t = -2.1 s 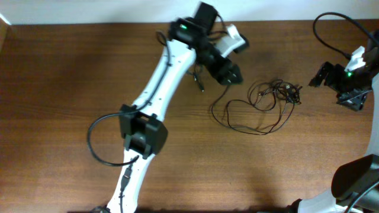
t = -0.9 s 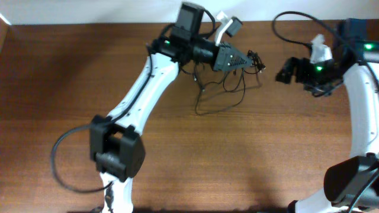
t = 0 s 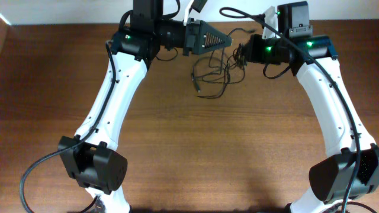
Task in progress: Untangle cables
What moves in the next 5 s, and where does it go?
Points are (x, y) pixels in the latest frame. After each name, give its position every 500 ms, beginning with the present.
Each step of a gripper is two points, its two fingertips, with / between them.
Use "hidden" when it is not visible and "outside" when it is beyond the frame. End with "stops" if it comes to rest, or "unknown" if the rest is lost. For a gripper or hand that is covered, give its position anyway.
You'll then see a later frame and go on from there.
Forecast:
long black cable: (216, 64) (180, 59) (157, 65) (143, 87) (130, 101) (127, 99) (123, 99) (114, 92) (104, 83) (95, 75) (95, 75)
thin kinked black cable: (220, 76) (217, 83) (201, 95) (190, 101) (189, 101) (189, 101) (189, 101) (178, 95) (165, 89) (153, 82) (153, 82)
looped black USB cable: (229, 66) (229, 78) (216, 83) (212, 87) (212, 87) (212, 87) (212, 87) (201, 84) (188, 81) (176, 79) (176, 79)
robot's left gripper: (229, 42)/(229, 42) outside outside (39, 63)/(39, 63) (45, 79)/(63, 67) (58, 66)/(82, 56) (127, 86)/(138, 90) (118, 58)/(118, 58) (96, 5)/(96, 5) outside (110, 72)/(125, 72)
robot's right gripper: (242, 50)/(246, 50) (257, 59)/(257, 59) (239, 63)/(240, 63) (240, 65)/(241, 65) (241, 68)/(242, 68) (242, 69)/(244, 69) (242, 69)/(245, 70) (241, 70)/(245, 70) (241, 71)/(246, 71) stops

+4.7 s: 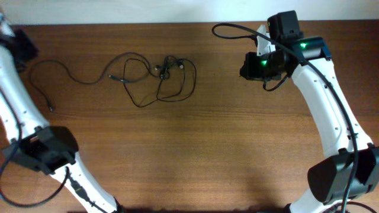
long black cable: (95, 75) (95, 75) (95, 75) (75, 75) (56, 76) (43, 107) (33, 147) (30, 165) (33, 170) stops
robot's left gripper: (19, 58)/(28, 52) (115, 78)/(126, 74) (110, 78)/(120, 72) (119, 87)/(119, 87) (6, 23)/(6, 23) outside outside (15, 71)/(37, 53) (141, 61)/(169, 58) (164, 51)/(193, 51) (168, 66)/(182, 65)
robot's right gripper: (241, 72)/(246, 73) (240, 75)/(245, 76) (240, 76)/(245, 76) (240, 76)/(245, 77) (240, 77)/(245, 78) (241, 81)/(246, 81) (242, 82)/(247, 83) (241, 82)/(247, 83) (231, 81)/(257, 82) stops

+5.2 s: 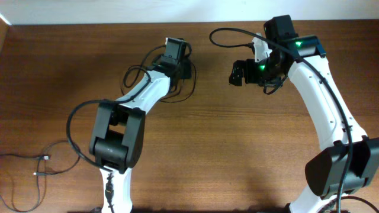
thin kinked black cable: (152, 85) (148, 84) (133, 81) (126, 79) (123, 77) (135, 75) (160, 77) (160, 86) (158, 97) (158, 85) (132, 48)
looped black USB cable: (176, 79) (176, 79) (176, 82) (174, 98) (173, 100) (187, 92) (206, 77) (194, 90) (181, 113) (181, 111) (182, 99)
robot's left gripper: (175, 67)/(186, 67) (184, 70)/(184, 70) (68, 40)/(68, 40) outside outside outside (116, 26)/(116, 26) (135, 34)/(136, 34) (187, 61)/(191, 62) (188, 85)/(194, 91) (183, 10)/(183, 10)
robot's right gripper: (231, 81)/(257, 82) (231, 81)/(257, 82) (231, 81)/(257, 82) (187, 67)/(207, 69) (153, 105)/(171, 111) (171, 115)/(171, 115) (203, 55)/(203, 55) (196, 60)/(196, 60) (223, 56)/(249, 67) (228, 59)/(255, 69) (223, 58)/(249, 64)

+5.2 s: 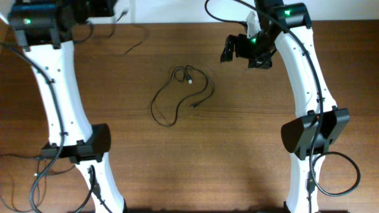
thin kinked black cable: (121, 33) (41, 120) (36, 122) (34, 122) stops
looped black USB cable: (182, 94) (182, 94) (182, 94) (182, 95) (179, 99) (98, 73) (44, 65) (41, 83) stops
robot's left gripper: outside (19, 122)/(36, 100) outside/(9, 119) (152, 45)/(177, 48) (174, 72)/(191, 77) (113, 4)/(113, 4) (9, 61)/(37, 45) outside/(26, 9) (3, 55)/(45, 36) stops
robot's right gripper: (222, 59)/(248, 65) (222, 65)/(248, 70) (222, 66)/(248, 71) (222, 66)/(248, 71) (223, 67)/(249, 72) (224, 68)/(250, 73) (217, 71)/(244, 75) (250, 65)/(285, 63) (256, 66)/(293, 63) (274, 82)/(309, 76) (264, 132)/(292, 126)

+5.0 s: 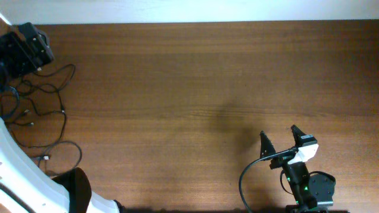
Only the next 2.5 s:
robot's left gripper: (3, 55)/(46, 36) (3, 55)/(46, 36) (66, 78)/(103, 72) (100, 123)/(132, 124) (106, 129)/(138, 131) (106, 129)/(138, 131)

